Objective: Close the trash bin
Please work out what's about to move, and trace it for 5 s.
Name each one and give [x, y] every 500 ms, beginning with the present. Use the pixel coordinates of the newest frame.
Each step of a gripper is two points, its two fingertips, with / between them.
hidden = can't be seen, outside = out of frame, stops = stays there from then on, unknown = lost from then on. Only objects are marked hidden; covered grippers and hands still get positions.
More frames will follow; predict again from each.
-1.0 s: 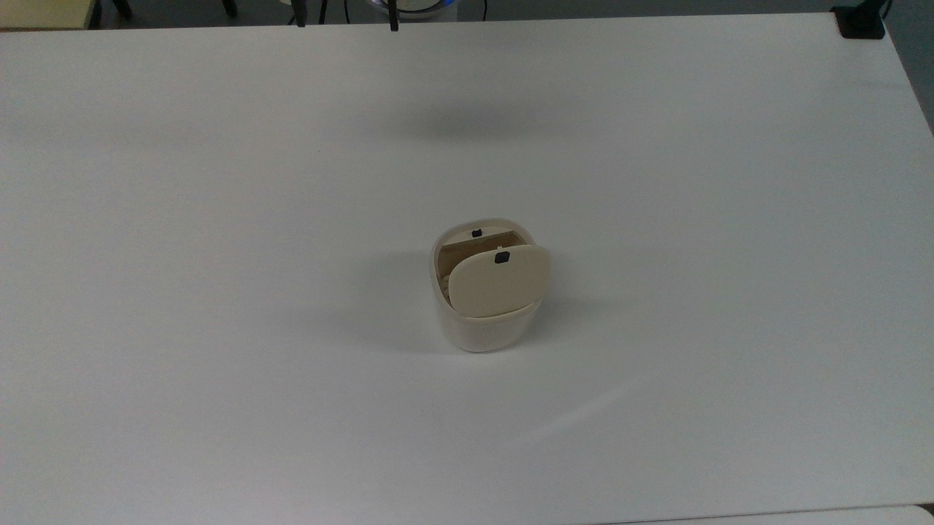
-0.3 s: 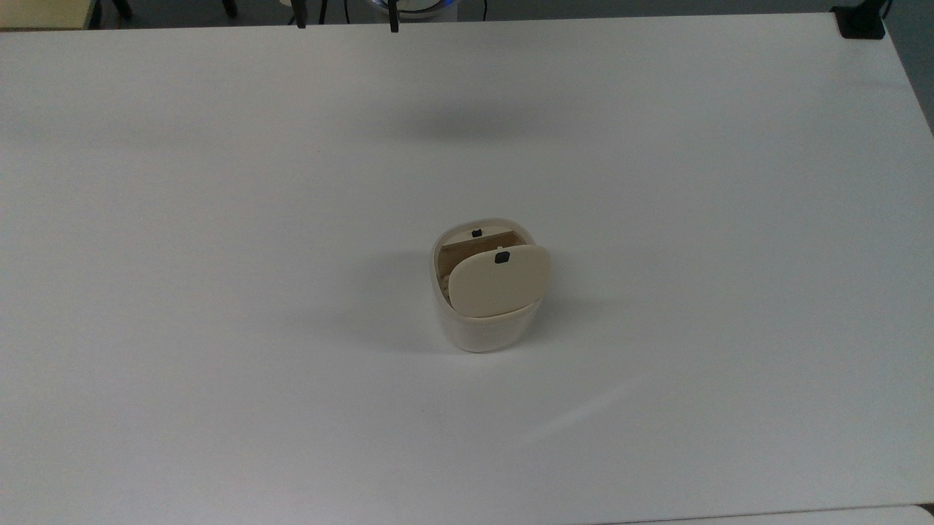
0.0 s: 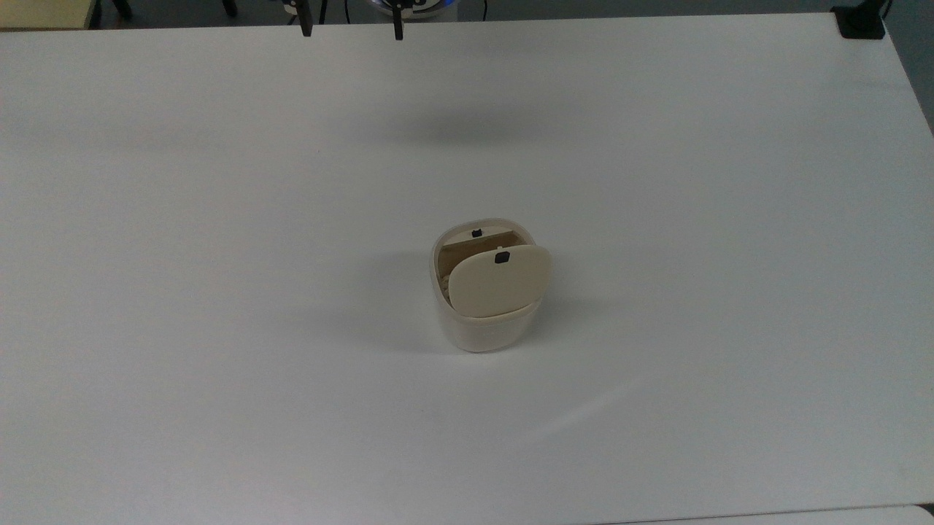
gripper: [313, 35]/[395, 38] [395, 116]/[430, 120] [461, 193]/[462, 193] [508, 260]/[509, 261] [524, 279]/[525, 280] [506, 274]/[506, 274] [492, 241]/[492, 241] [481, 227]/[482, 227] [476, 232]/[477, 233] [474, 241]/[474, 241] [425, 159]/[435, 164]

